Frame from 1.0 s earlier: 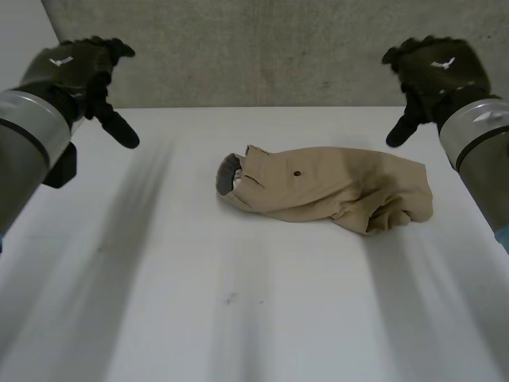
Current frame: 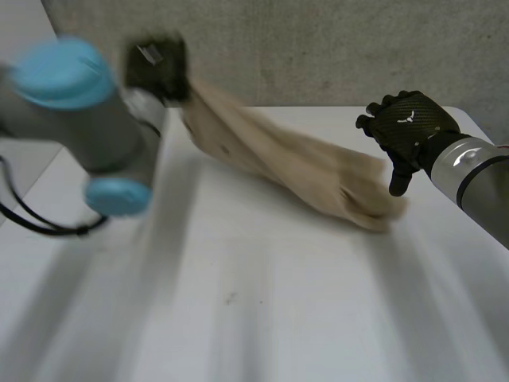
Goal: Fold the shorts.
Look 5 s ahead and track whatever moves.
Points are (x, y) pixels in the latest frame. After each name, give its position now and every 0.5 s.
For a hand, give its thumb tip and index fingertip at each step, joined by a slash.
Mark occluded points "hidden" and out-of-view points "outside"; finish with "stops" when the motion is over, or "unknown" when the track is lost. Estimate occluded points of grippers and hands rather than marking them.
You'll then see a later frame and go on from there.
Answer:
khaki shorts: (296, 163) (195, 163) (194, 188) (218, 219) (242, 250) (269, 237) (272, 239) (245, 32) (254, 97) (263, 161) (270, 213)
left robot hand: (185, 95)/(183, 80) (301, 175)/(314, 148) (276, 216)/(289, 176) (215, 247)/(226, 195) (154, 279)/(162, 214) (155, 296)/(166, 230) (163, 223)/(168, 203) outside outside outside (164, 286)/(179, 240)
right robot hand: (395, 192)/(359, 124) (397, 188)/(361, 118) (373, 207)/(341, 144) (342, 231)/(315, 178) (311, 256)/(288, 212) (305, 189)/(297, 166) (353, 203)/(336, 179) outside outside outside (362, 267)/(342, 238)

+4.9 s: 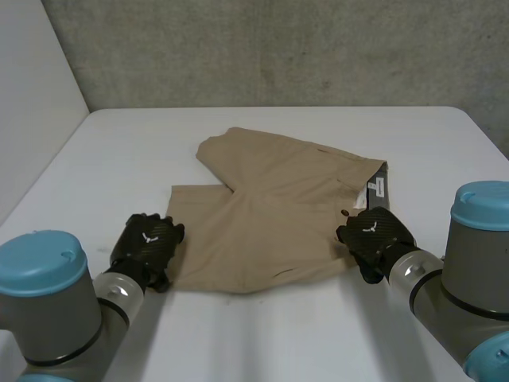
khaki shorts: (270, 213) (270, 214) (270, 214) (270, 216) (270, 222) (277, 258) (291, 246) (306, 220) stops
left robot hand: (165, 286)/(180, 238) (164, 286)/(175, 247) (162, 289)/(173, 253) (155, 290)/(168, 257) (144, 286)/(157, 258) (140, 299)/(161, 265) (181, 239)/(201, 198) (231, 160)/(250, 111) (218, 212)/(236, 152) (204, 237)/(220, 168) (190, 233)/(204, 162)
right robot hand: (362, 267)/(341, 238) (363, 267)/(343, 239) (364, 268)/(344, 240) (366, 272)/(346, 244) (372, 279)/(349, 252) (403, 308)/(373, 280) (405, 255)/(385, 220) (398, 181)/(391, 137) (405, 227)/(398, 193) (451, 238)/(439, 203) (427, 248)/(412, 200)

